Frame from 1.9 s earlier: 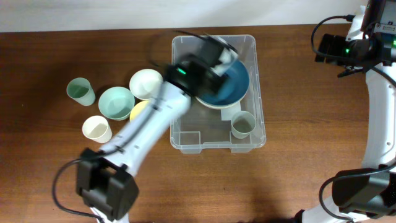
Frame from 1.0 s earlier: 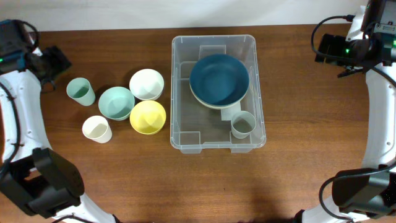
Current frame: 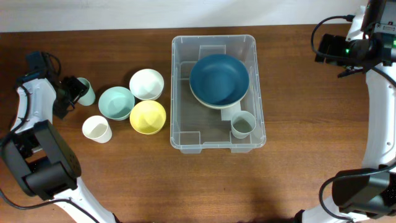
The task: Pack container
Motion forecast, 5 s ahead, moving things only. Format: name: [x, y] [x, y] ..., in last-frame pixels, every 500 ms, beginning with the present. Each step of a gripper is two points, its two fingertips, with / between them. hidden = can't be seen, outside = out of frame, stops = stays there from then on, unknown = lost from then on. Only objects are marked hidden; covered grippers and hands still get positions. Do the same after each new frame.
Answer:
green cup: [82, 92] [93, 83] [110, 64] [128, 46] [185, 77] [241, 108] [239, 121] stops
robot's left gripper: [67, 110]/[83, 92] [71, 102]/[71, 102] [75, 90]/[75, 90] [112, 46]/[112, 46] [204, 73]/[204, 73] [236, 97]/[236, 97] [237, 104]/[239, 109] [219, 74]/[234, 93] [105, 71]/[137, 68] [51, 117]/[78, 93] [72, 146]/[94, 122]

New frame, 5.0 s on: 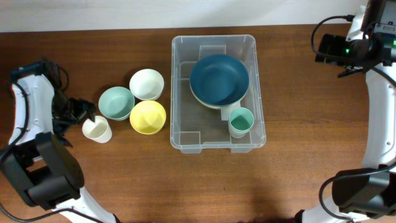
cream cup: [97, 129] [99, 127] [94, 120] [87, 73] [149, 55] [204, 76] [226, 97] [239, 112] [241, 121] stops
robot's left gripper: [72, 146]/[94, 122] [84, 152]/[100, 132] [91, 137]/[91, 136] [64, 71]/[65, 71] [147, 49]/[148, 49] [221, 85]/[222, 86] [233, 102]/[234, 102] [230, 109]/[233, 110] [216, 102]/[231, 108] [154, 76]/[171, 76] [89, 86]/[118, 76]

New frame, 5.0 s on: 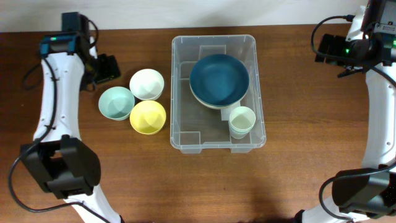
mint green bowl: [116, 103] [116, 103] [116, 103] [120, 107] [102, 105] [128, 78] [153, 70] [174, 93] [195, 115] [201, 124] [197, 123]
yellow bowl: [148, 117] [148, 117] [148, 117] [153, 120] [158, 124] stops
robot's left gripper: [89, 86]/[118, 76] [90, 103]/[116, 92] [96, 121]/[120, 109] [109, 118]/[109, 117] [88, 116]/[88, 116] [87, 80]/[87, 80] [157, 76]/[157, 76] [192, 95]/[192, 95] [190, 113]/[191, 114] [187, 109]/[196, 110] [139, 67]/[148, 65]

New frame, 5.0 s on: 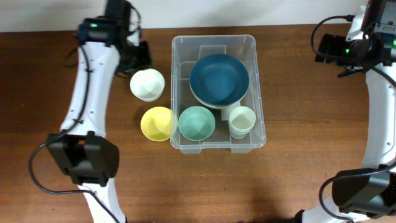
small white bowl: [147, 85] [148, 85] [149, 84] [148, 84] [131, 77] [149, 73] [189, 89] [205, 108] [200, 119] [195, 122] [194, 122]
robot's left gripper: [139, 67]/[148, 65] [134, 77]/[140, 75] [133, 90]/[139, 87] [138, 94]/[139, 94] [119, 96]/[119, 95] [124, 72]/[124, 71] [179, 96]/[179, 96] [189, 112]/[189, 112] [185, 115]/[186, 115] [174, 109]/[189, 111] [130, 89]/[146, 86]

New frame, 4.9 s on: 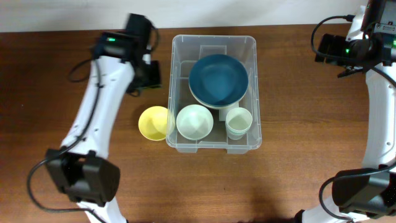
yellow bowl: [157, 123] [157, 123] [157, 123] [156, 123] [166, 111] [180, 94] [195, 92] [197, 113] [194, 121] stops
robot's left gripper: [139, 88]/[155, 85] [127, 105]/[142, 101] [131, 125]/[145, 121] [142, 131]/[142, 131] [128, 113]/[128, 113] [141, 78]/[141, 78] [181, 98]/[181, 98] [168, 107]/[193, 108] [139, 89]/[169, 83] [138, 101]/[138, 101] [155, 113]/[155, 113]

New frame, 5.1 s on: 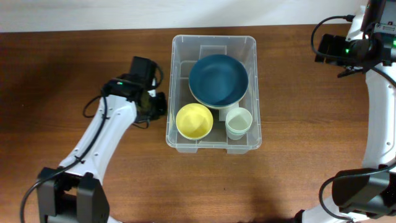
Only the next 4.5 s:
green cup: [238, 123] [242, 122] [245, 122] stops
cream cup: [239, 121] [242, 120] [246, 119] stops
robot's left gripper: [160, 113]/[160, 113] [172, 113]/[172, 113] [136, 103]/[162, 96] [103, 97]/[132, 85] stops
robot's right gripper: [320, 51]/[354, 59] [319, 51]/[354, 59] [320, 51]/[354, 59] [319, 51]/[354, 59] [319, 51]/[354, 59] [320, 50]/[355, 58] [355, 83]/outside [302, 132]/[343, 130] [285, 129]/[320, 127] [280, 133]/[313, 132]

